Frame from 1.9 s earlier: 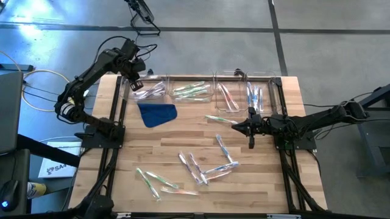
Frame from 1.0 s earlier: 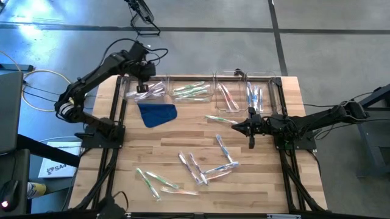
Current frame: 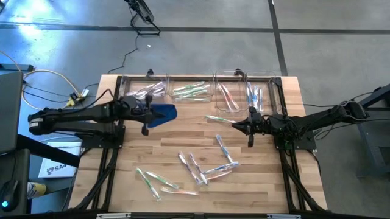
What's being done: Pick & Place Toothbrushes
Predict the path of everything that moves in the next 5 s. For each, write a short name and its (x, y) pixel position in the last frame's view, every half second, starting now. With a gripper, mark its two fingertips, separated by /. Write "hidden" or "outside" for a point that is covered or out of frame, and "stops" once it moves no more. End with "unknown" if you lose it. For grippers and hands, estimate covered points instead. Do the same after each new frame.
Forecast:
wrapped green toothbrush: (221, 120) (221, 120) (221, 120) (221, 120) (221, 120) (221, 120) (221, 120) (221, 120) (218, 127) stops
robot's left gripper: (165, 116)/(165, 116) (166, 116)/(166, 116) (169, 115)/(169, 115) (183, 113)/(183, 117) (190, 111)/(190, 115) (188, 113)/(188, 117) (187, 114)/(186, 118) stops
robot's right gripper: (232, 125)/(232, 125) (231, 125)/(231, 125) (229, 130)/(229, 130) (229, 135)/(229, 135) (234, 127)/(234, 127) (230, 128)/(230, 127) (230, 122)/(230, 122) (232, 119)/(232, 119) (227, 129)/(227, 129) (225, 133)/(225, 132) (229, 135)/(232, 129)

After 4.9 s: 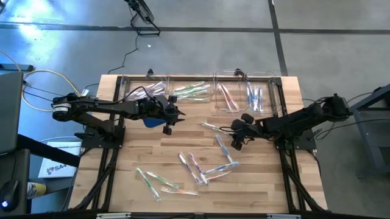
wrapped green toothbrush: (216, 128) (216, 127) (215, 126) (213, 125) (208, 117) (203, 112) stops
robot's left gripper: (186, 115)/(185, 120) (185, 116)/(184, 120) (185, 116)/(184, 120) (185, 115)/(184, 119) (187, 107)/(187, 112) (190, 108)/(190, 113) (195, 109)/(194, 114) (195, 105)/(194, 114) (206, 111)/(205, 120) (207, 112)/(206, 121) (207, 115)/(206, 118)
robot's right gripper: (229, 134)/(231, 129) (228, 135)/(231, 129) (228, 133)/(229, 132) (225, 133)/(225, 132) (219, 121)/(219, 120) (215, 117)/(215, 117) stops

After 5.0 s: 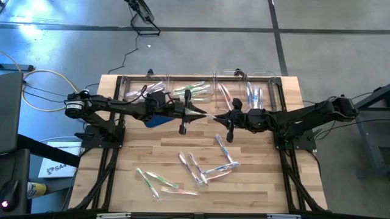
wrapped green toothbrush: (201, 114) (202, 114) (202, 114) (198, 105) (190, 86) (189, 86) (190, 87) (192, 87) stops
robot's left gripper: (207, 115)/(206, 118) (207, 115)/(207, 116) (207, 116)/(207, 117) (202, 106)/(202, 106) (194, 83)/(194, 84) (189, 79)/(189, 79) (186, 78)/(186, 79) (186, 77)/(187, 83) (187, 74)/(188, 83) (194, 76)/(193, 86) (188, 85)/(189, 95)
robot's right gripper: (214, 117)/(214, 117) (213, 119)/(214, 118) (214, 120)/(217, 112) (228, 122)/(230, 115) (230, 128)/(230, 128) (225, 133)/(225, 133) (223, 134)/(223, 134) stops

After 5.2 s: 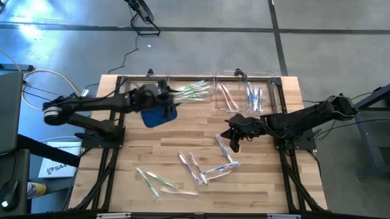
wrapped blue toothbrush: (225, 150) (225, 150) (225, 150) (225, 150) (225, 150) (225, 150) (224, 150) (224, 150) (224, 139) (231, 113) (249, 91)
wrapped blue toothbrush: (221, 168) (221, 168) (221, 168) (221, 168) (221, 168) (221, 168) (221, 168) (221, 168) (218, 165) (215, 160) (215, 159)
robot's left gripper: (180, 92)/(181, 102) (169, 108)/(169, 119) (164, 110)/(164, 121) stops
robot's right gripper: (221, 135)/(221, 135) (222, 142)/(222, 142) (224, 136)/(224, 136) (228, 146)/(228, 146) (227, 154)/(228, 153) (227, 153)/(231, 150) (225, 155)/(228, 153) (228, 152)/(228, 152) (225, 143)/(225, 143) (227, 119)/(227, 119) (250, 95)/(251, 95)

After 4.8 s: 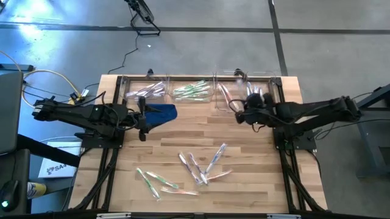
wrapped blue toothbrush: (244, 96) (254, 86) (256, 87) (254, 92) (255, 95) stops
robot's right gripper: (242, 102)/(243, 102) (257, 89)/(258, 89) (259, 91)/(259, 91) (258, 94)/(259, 94) (257, 95)/(261, 93) (247, 91)/(248, 91) (220, 115)/(220, 115) (220, 125)/(220, 125) (224, 138)/(224, 138) (228, 153)/(228, 153) (231, 164)/(231, 164)

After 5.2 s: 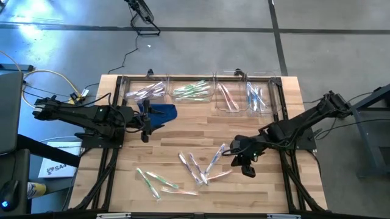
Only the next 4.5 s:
wrapped purple toothbrush: (190, 168) (190, 168) (190, 168) (190, 168) (190, 168) (190, 168) (190, 168) (190, 168) (190, 168) (187, 160)
robot's right gripper: (232, 165)/(232, 165) (233, 166)/(233, 166) (233, 166)/(233, 166) (232, 164)/(232, 164) (231, 162)/(231, 162) (229, 161)/(229, 159) (229, 171)/(227, 164) (226, 176)/(224, 171) (225, 174)/(224, 168) (224, 170)/(224, 169)

